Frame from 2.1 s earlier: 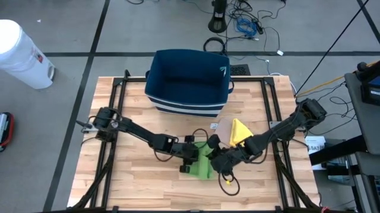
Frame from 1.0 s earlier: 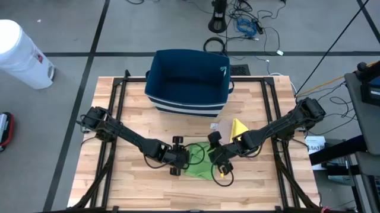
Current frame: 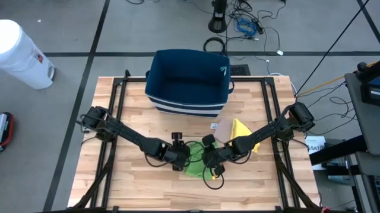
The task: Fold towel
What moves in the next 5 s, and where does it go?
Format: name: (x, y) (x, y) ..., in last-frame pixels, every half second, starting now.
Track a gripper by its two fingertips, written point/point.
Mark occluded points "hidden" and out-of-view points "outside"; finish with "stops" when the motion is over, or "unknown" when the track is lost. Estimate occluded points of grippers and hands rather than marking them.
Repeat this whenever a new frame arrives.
robot's left gripper: (187, 147)/(187, 153) (188, 148)/(187, 154) (190, 150)/(189, 157) (191, 148)/(190, 154) (190, 146)/(189, 152) (192, 136)/(192, 142) (190, 143)/(191, 149) (194, 155)/(194, 162) (193, 162)/(193, 169) (193, 162)/(193, 169) (192, 165)/(192, 172)
robot's right gripper: (203, 158)/(202, 155) (203, 159)/(202, 156) (203, 169)/(202, 165) (203, 173)/(202, 169) (203, 173)/(201, 170) (203, 174)/(202, 170) (203, 174)/(202, 170) (210, 163)/(209, 159) (209, 165)/(208, 161) (207, 160)/(207, 157) (207, 155)/(207, 155)

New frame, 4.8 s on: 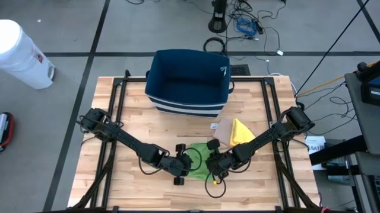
yellow towel: (243, 137) (243, 137) (243, 137) (244, 137) (245, 137) (245, 137) (245, 137) (244, 137) (243, 137) (236, 144) (228, 151)
pinkish-beige towel: (234, 138) (234, 138) (234, 138) (234, 138) (235, 138) (235, 138) (235, 138) (234, 139) (234, 139) (227, 145) (221, 151)
robot's left gripper: (193, 163)/(193, 170) (190, 171)/(189, 178) (190, 172)/(189, 179) (190, 172)/(189, 179) (191, 167)/(191, 174) (192, 166)/(191, 173) (193, 164)/(192, 171) stops
robot's right gripper: (208, 158)/(208, 158) (201, 148)/(201, 148) (198, 144)/(196, 140) (202, 144)/(199, 135) (221, 152)/(219, 143) (229, 149)/(230, 141) (237, 149)/(239, 141) (238, 153)/(240, 145) (239, 150)/(241, 142) (239, 148)/(241, 142) (228, 157)/(228, 156)

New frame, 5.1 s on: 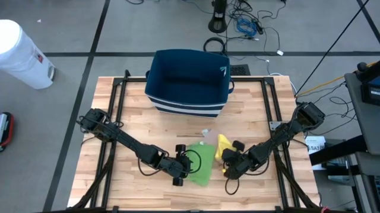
green towel: (198, 164) (188, 170) stops
yellow towel: (227, 153) (214, 159) (214, 160) (214, 160) (214, 160) (213, 157) (211, 155) stops
pinkish-beige towel: (220, 152) (207, 159) (207, 160) (207, 160) (207, 159) (209, 154) (210, 150) stops
robot's right gripper: (224, 160)/(224, 159) (210, 168)/(211, 164) (214, 169)/(214, 159) (222, 170)/(219, 163) (216, 171)/(212, 164) (212, 166)/(210, 159) (205, 165)/(206, 157) (220, 166)/(218, 158) (210, 153)/(209, 146) (206, 153)/(203, 146) (203, 151)/(200, 145)

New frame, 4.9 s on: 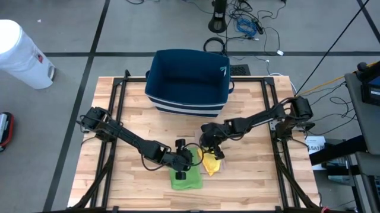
yellow towel: (211, 155) (210, 150) (209, 145) (209, 140) (210, 136) (210, 133) (211, 131) (211, 134) (211, 136) (212, 141) (213, 148)
robot's left gripper: (193, 156)/(193, 163) (193, 156)/(193, 163) (193, 156)/(193, 163) (193, 156)/(193, 163) (193, 156)/(193, 163) (193, 154)/(193, 161) (203, 152)/(203, 158) (207, 147)/(207, 154) (201, 135)/(202, 141) (200, 134)/(200, 140) (198, 134)/(198, 140)
robot's right gripper: (203, 152)/(201, 146) (203, 152)/(202, 148) (204, 150)/(204, 150) (202, 125)/(202, 125) (204, 132)/(204, 132) (204, 131)/(204, 131) (204, 126)/(204, 126) (204, 130)/(204, 130) (206, 139)/(206, 139) (209, 156)/(209, 156) (212, 174)/(208, 167)

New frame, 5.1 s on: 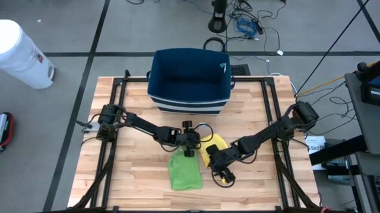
green towel: (185, 169) (185, 169) (185, 168) (183, 168) (187, 178) (199, 177) (207, 173) (210, 166) (211, 157) (213, 149) (212, 145)
robot's left gripper: (198, 134)/(198, 140) (186, 130)/(186, 136) (183, 147)/(183, 154) (183, 147)/(182, 154) (181, 141)/(181, 147) (197, 149)/(196, 156) (208, 152)/(207, 160) (208, 151)/(207, 157) (205, 145)/(205, 151) (197, 134)/(198, 139) (190, 133)/(192, 138)
robot's right gripper: (212, 175)/(208, 167) (210, 185)/(204, 178) (204, 190)/(198, 184) (196, 183)/(195, 182) (193, 185)/(193, 185) (204, 176)/(204, 176) (212, 168)/(212, 168) (215, 160)/(215, 160) (217, 141)/(217, 141) (216, 130)/(216, 130) (215, 120)/(217, 117)

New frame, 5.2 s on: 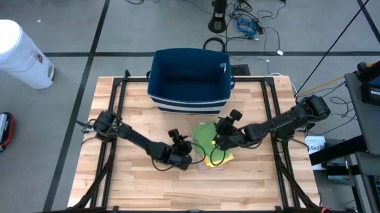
robot's left gripper: (188, 136)/(191, 141) (192, 141)/(194, 147) (195, 146)/(197, 152) (195, 148)/(197, 155) stops
robot's right gripper: (214, 122)/(218, 117) (212, 153)/(212, 148) (202, 147)/(203, 142) (199, 138)/(200, 134) (196, 140)/(196, 135) (196, 137)/(196, 137) (196, 143)/(195, 135) (195, 139)/(195, 136) (195, 139)/(195, 137) (197, 138)/(197, 133) (198, 138)/(198, 138)

